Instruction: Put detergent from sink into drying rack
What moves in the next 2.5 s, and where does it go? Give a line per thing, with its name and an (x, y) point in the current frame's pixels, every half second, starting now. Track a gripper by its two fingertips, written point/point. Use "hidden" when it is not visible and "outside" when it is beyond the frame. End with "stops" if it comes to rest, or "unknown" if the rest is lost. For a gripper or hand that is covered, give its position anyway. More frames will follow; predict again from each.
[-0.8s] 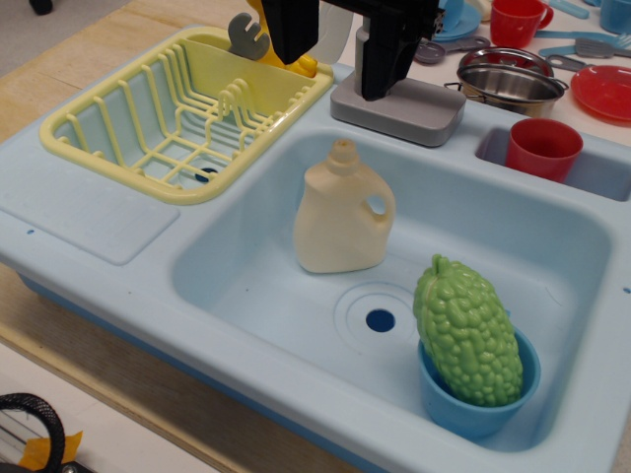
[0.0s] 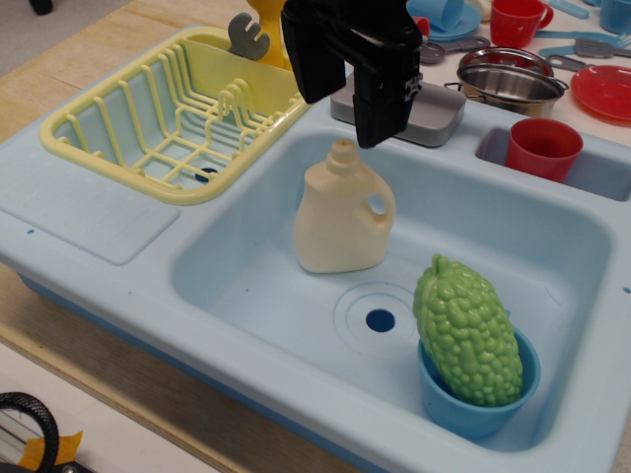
cream detergent bottle: (343, 213) (344, 213) (346, 214) (318, 183) (241, 71) (183, 29)
black robot gripper: (317, 100)/(372, 144) (315, 134)/(362, 172) (317, 169)/(356, 199) (293, 154)/(327, 180) (219, 44)/(253, 68) (164, 4)/(197, 29)

